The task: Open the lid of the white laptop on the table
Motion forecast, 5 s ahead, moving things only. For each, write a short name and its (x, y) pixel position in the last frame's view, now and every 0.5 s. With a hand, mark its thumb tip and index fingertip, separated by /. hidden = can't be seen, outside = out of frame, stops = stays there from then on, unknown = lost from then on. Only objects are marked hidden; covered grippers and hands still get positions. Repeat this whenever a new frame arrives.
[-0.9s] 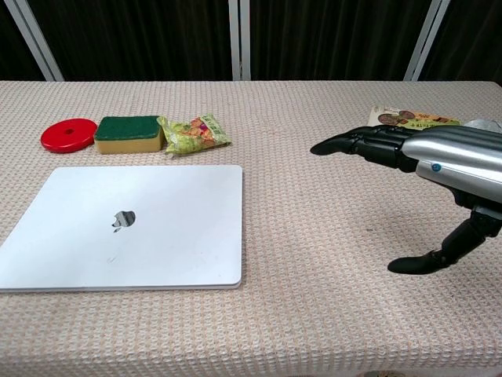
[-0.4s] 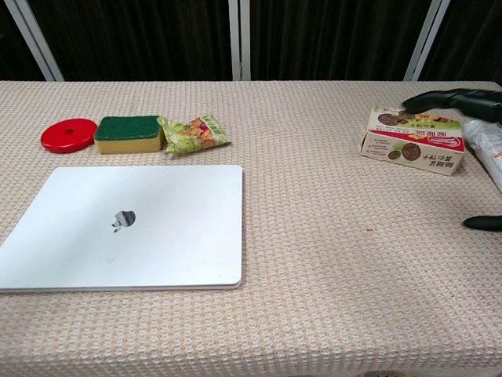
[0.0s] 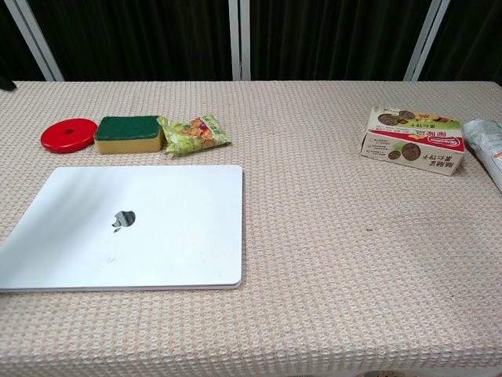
white laptop: (125, 224) (125, 224) (125, 224) (125, 224) (127, 216) (130, 205) (132, 189) (131, 173) (129, 165) stops
green and yellow sponge: (129, 134) (129, 134) (129, 134) (129, 134) (129, 134) (129, 134) (132, 128) (133, 124) stops
green snack packet: (194, 135) (194, 135) (194, 135) (194, 135) (194, 135) (194, 133) (194, 127) (194, 123) stops
left robot hand: (0, 165)/(15, 88) (100, 266)/(157, 189) (116, 293)/(172, 222) (116, 294)/(167, 223) (118, 281)/(163, 221) (119, 261)/(158, 211) (118, 226)/(149, 176) (117, 184)/(141, 133) (115, 164)/(140, 110) (113, 159)/(141, 104) (112, 158)/(141, 103)
right robot hand: outside outside outside outside outside outside outside (476, 177)/(409, 160) (398, 188)/(333, 163) (306, 201)/(244, 168) (278, 204)/(218, 172)

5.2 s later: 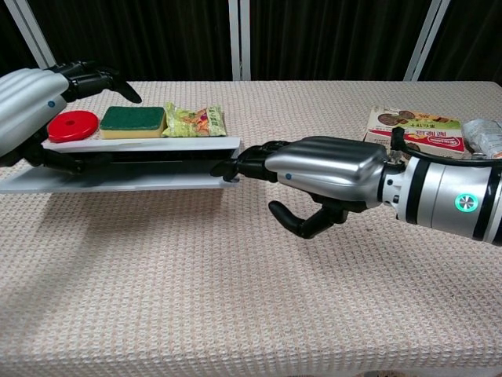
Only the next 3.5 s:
white laptop: (128, 163) (126, 167) (130, 158) (130, 137) (133, 122) stops
left robot hand: (111, 157)/(140, 102) (114, 146)/(139, 90) (111, 114)/(136, 57) (105, 53)/(129, 0) (94, 17)/(119, 0) (78, 0)/(107, 0) (63, 0)/(94, 0) outside
right robot hand: (271, 204)/(211, 173) (264, 221)/(205, 193) (250, 232)/(198, 207) (242, 237)/(193, 214) (240, 235)/(191, 212) (241, 231)/(193, 205) (293, 205)/(244, 158) (465, 140)/(420, 49)

